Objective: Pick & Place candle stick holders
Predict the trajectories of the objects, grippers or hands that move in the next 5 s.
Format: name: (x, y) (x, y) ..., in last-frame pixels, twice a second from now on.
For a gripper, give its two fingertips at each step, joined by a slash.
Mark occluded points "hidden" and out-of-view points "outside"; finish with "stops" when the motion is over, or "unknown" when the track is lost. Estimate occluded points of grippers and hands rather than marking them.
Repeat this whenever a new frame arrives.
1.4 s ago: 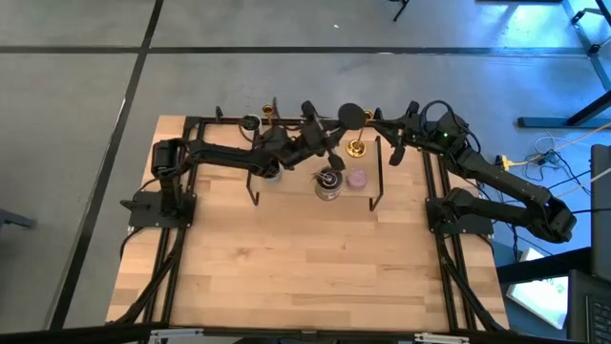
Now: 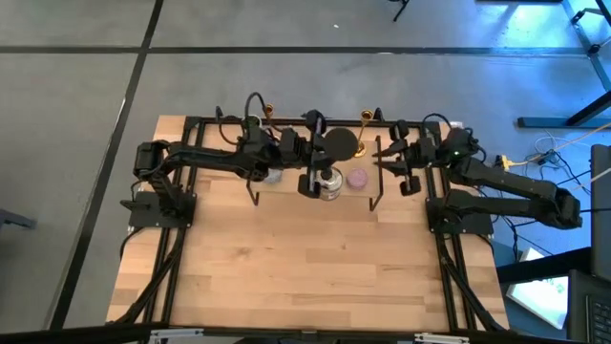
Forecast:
black candlestick holder: (340, 153) (343, 162) (346, 172) (348, 179) (348, 181) (349, 182) (350, 183) (349, 184) (346, 186) (346, 187) (350, 185)
robot's left gripper: (348, 150)/(348, 150) (355, 163)/(355, 164) (359, 171)/(359, 172) (359, 177)/(359, 177) (360, 181)/(360, 181) (360, 184)/(360, 184) (362, 183)/(362, 183) (362, 183)/(362, 185) (364, 182)/(363, 188) (354, 194)/(354, 201) (349, 190)/(351, 196)
robot's right gripper: (373, 162)/(372, 155) (356, 184)/(351, 164) (352, 196)/(346, 176) (350, 198)/(343, 179) (346, 203)/(338, 184) (343, 197)/(340, 189) (342, 197)/(339, 190) (339, 193)/(339, 192) (336, 191)/(336, 190) (340, 197)/(340, 196) (344, 192)/(344, 191)

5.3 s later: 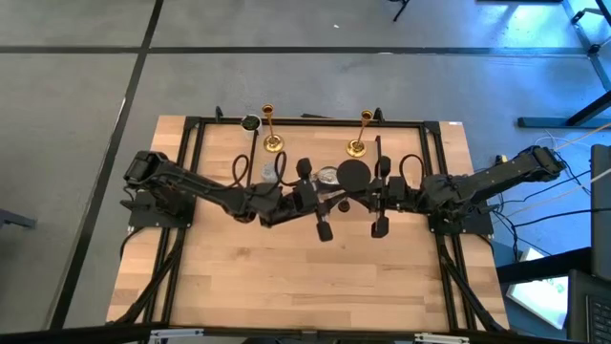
black candlestick holder: (351, 183) (354, 178) (356, 174) (356, 180) (355, 197) (367, 203) (372, 207) (372, 209) (372, 210) (370, 211) (367, 210)
robot's left gripper: (351, 188)/(352, 191) (349, 185)/(349, 185) (351, 175)/(351, 176) (355, 181)/(355, 181) (355, 184)/(356, 184) (350, 197)/(350, 197) (342, 217)/(342, 217) (363, 215)/(364, 225) (366, 212)/(366, 223) (368, 210)/(368, 221) (369, 216)/(369, 217)
robot's right gripper: (344, 191)/(344, 190) (344, 187)/(345, 185) (344, 194)/(346, 184) (344, 197)/(351, 174) (345, 195)/(350, 176) (353, 194)/(353, 194) (365, 214)/(365, 214) (366, 221)/(366, 220) (364, 216)/(363, 215) (353, 209)/(353, 208) (353, 211)/(353, 210)

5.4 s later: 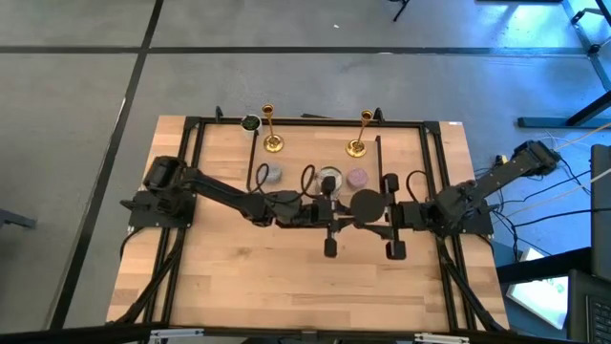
black candlestick holder: (365, 209) (352, 144) (328, 116) (318, 112) (314, 108) (317, 109) (321, 112) (326, 115) (325, 116) (323, 117) (317, 115)
robot's left gripper: (366, 215)/(366, 216) (347, 149)/(347, 149) (329, 120)/(329, 120) (327, 115)/(328, 115) (319, 117)/(319, 117) (321, 123)/(321, 124) (327, 125)/(327, 125) (328, 126)/(329, 126) (325, 128)/(326, 128) stops
robot's right gripper: (355, 224)/(354, 210) (363, 236)/(360, 207) (363, 208)/(366, 181) (355, 187)/(361, 162) stops

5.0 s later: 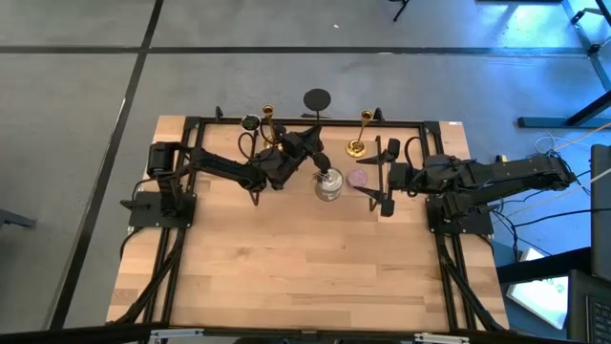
black candlestick holder: (317, 115) (322, 115) (322, 115) (322, 115) (323, 116) (323, 118) (323, 117) (324, 116) (325, 116) (326, 114) (326, 124)
robot's left gripper: (321, 126)/(321, 126) (321, 126)/(322, 126) (323, 126)/(323, 127) (322, 126)/(323, 127) (322, 127)/(323, 128) (324, 129)/(325, 130) (322, 127)/(323, 128) (322, 126)/(323, 127) (325, 126)/(325, 127) (325, 123)/(326, 124) (335, 128)/(335, 129)

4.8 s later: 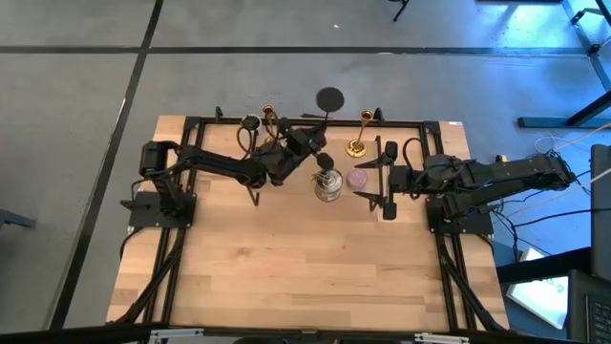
black candlestick holder: (327, 113) (325, 140) (322, 168) (320, 195) (347, 215) (350, 211) (352, 213) (353, 209) (351, 218) (348, 212) (349, 199)
robot's left gripper: (327, 122)/(327, 122) (335, 132)/(336, 132) (320, 148)/(320, 149) (318, 202)/(318, 203) (345, 226)/(345, 226) (348, 220)/(348, 221) (349, 224)/(349, 225) (349, 218)/(349, 219) (348, 224)/(348, 225) (348, 222)/(348, 223) (341, 212)/(342, 223)
robot's right gripper: (353, 192)/(355, 167) (353, 193)/(355, 168) (353, 192)/(355, 167) (370, 228)/(358, 202) (361, 234)/(349, 208) (354, 235)/(344, 211) (350, 228)/(345, 216) (341, 229)/(337, 217) (342, 228)/(338, 217) (338, 219)/(338, 218) (336, 209)/(336, 208)

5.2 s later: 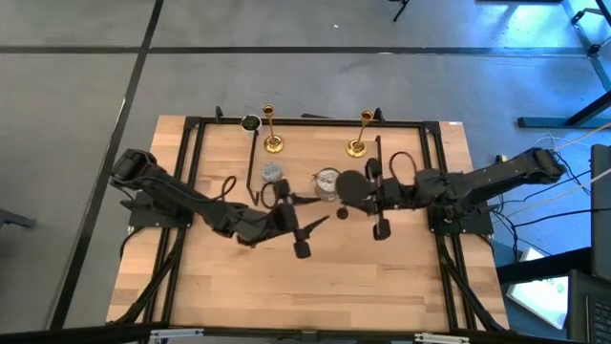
black candlestick holder: (350, 192) (385, 108) (364, 67) (349, 49) (346, 64) (343, 62) (342, 61) (304, 98) (301, 110) (308, 103) (305, 118)
robot's left gripper: (325, 201)/(330, 217) (316, 201)/(322, 217) (307, 199)/(313, 213) (296, 196)/(299, 212) (260, 186)/(258, 202) (265, 192)/(262, 207) (267, 184)/(266, 199) (266, 170)/(269, 183) (266, 173)/(268, 186) stops
robot's right gripper: (339, 202)/(339, 201) (370, 118)/(370, 117) (354, 58)/(354, 57) (339, 62)/(339, 61) (338, 80)/(338, 79) (335, 77)/(334, 77) (331, 75)/(330, 74) (299, 105)/(299, 104) (299, 116)/(300, 115) (304, 105)/(305, 105) (303, 121)/(304, 121)

